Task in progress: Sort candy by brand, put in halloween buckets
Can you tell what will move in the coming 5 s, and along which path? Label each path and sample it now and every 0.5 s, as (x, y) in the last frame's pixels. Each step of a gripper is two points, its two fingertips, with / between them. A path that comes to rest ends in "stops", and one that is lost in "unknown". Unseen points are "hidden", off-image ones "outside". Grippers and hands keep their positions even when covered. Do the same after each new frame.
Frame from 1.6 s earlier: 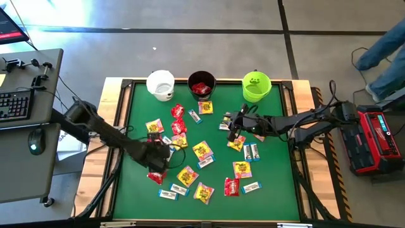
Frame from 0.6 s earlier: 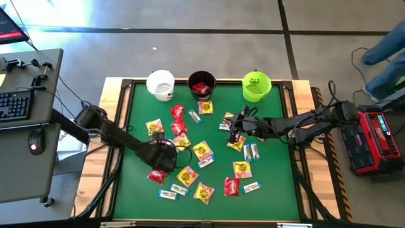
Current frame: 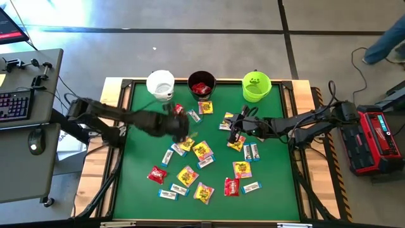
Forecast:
red candy packet: hidden hidden (178, 127) (178, 127) (178, 127) (178, 127) (179, 127) (179, 126) (180, 125) (184, 122) (194, 105)
robot's left gripper: (183, 116)/(183, 116) (199, 80)/(199, 80) (204, 82)/(204, 82) (205, 86)/(205, 87) (209, 85)/(210, 90) (194, 104)/(196, 109) (179, 128)/(180, 133) (175, 130)/(178, 135) (177, 130)/(178, 132) (180, 127)/(180, 127) (191, 107)/(191, 107)

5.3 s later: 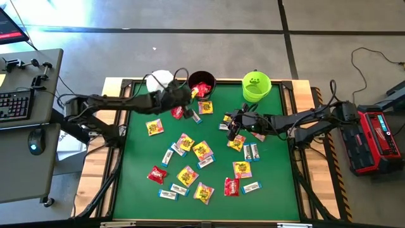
red candy packet: (200, 91) (205, 84) (204, 85) stops
robot's left gripper: (194, 94)/(194, 94) (200, 84)/(200, 84) (198, 85)/(198, 85) (199, 84)/(200, 86) (208, 82)/(209, 86) (211, 83)/(212, 87) (202, 94)/(203, 99) (196, 109)/(197, 114) (198, 121)/(198, 126) (194, 124)/(194, 129) (193, 124)/(194, 129)
robot's right gripper: (221, 120)/(224, 115) (222, 120)/(224, 116) (222, 121)/(225, 116) (222, 121)/(224, 116) (224, 119)/(226, 115) (226, 112)/(226, 112) (232, 116)/(232, 116) (252, 118)/(252, 118) (269, 129)/(271, 125) (271, 131)/(273, 126) (273, 130)/(274, 125)

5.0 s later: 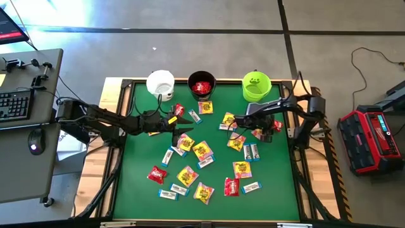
red candy packet: (275, 125) hidden hidden (220, 98) (208, 90) (201, 86) stops
robot's left gripper: (193, 124)/(194, 129) (193, 125)/(194, 130) (193, 124)/(193, 129) (193, 123)/(193, 129) (193, 123)/(193, 129) (193, 123)/(193, 128) (192, 122)/(193, 127) (191, 124)/(192, 129) (183, 135)/(182, 141) (166, 164)/(164, 169) (163, 170)/(160, 178)
robot's right gripper: (273, 130)/(274, 125) (278, 125)/(278, 124) (265, 119)/(265, 119) (222, 101)/(222, 101) (206, 88)/(206, 88) (207, 84)/(207, 84) (206, 86)/(208, 82) (201, 85)/(201, 85) (205, 96)/(205, 96) (220, 110)/(220, 110) (221, 115)/(221, 115)

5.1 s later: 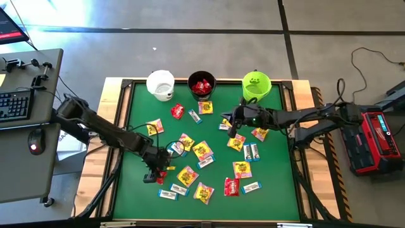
red candy packet: (157, 175) (159, 175) (164, 171) (180, 133) (198, 90) (202, 84) stops
robot's left gripper: (163, 170)/(161, 178) (165, 171)/(163, 178) (166, 174)/(166, 175) (186, 128)/(186, 128) (199, 80)/(199, 80) (203, 80)/(203, 80) (204, 77)/(205, 82) (207, 81)/(209, 88) (187, 104)/(188, 111) (177, 117)/(177, 124) (177, 116)/(178, 122)

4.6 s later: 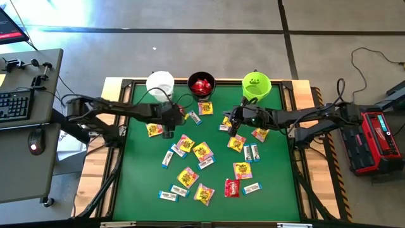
red candy packet: (178, 111) hidden hidden hidden hidden hidden (179, 112) (179, 112) hidden hidden (201, 80)
robot's left gripper: (176, 118)/(176, 124) (178, 116)/(178, 122) (179, 116)/(179, 116) (186, 108)/(186, 108) (176, 110)/(176, 115) (172, 109)/(169, 116) (176, 108)/(172, 114) (177, 110)/(175, 113) (176, 110)/(176, 110) (185, 92)/(185, 92) (197, 81)/(197, 81)

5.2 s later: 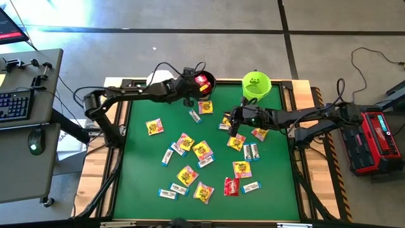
robot's left gripper: (198, 83)/(198, 83) (198, 86)/(198, 86) (198, 87)/(198, 87) (199, 88)/(199, 88) (196, 85)/(196, 90) (191, 84)/(192, 91) (194, 94)/(195, 101) (197, 110)/(198, 117) (199, 117)/(199, 124) (199, 121)/(200, 128) (200, 123)/(200, 131)
robot's right gripper: (223, 114)/(223, 113) (223, 114)/(223, 113) (223, 114)/(223, 113) (223, 114)/(223, 113) (223, 114)/(224, 112) (224, 110)/(225, 110) (225, 116)/(225, 116) (229, 142)/(229, 142) (236, 168)/(236, 161) (235, 184)/(234, 177) (232, 183)/(232, 181)

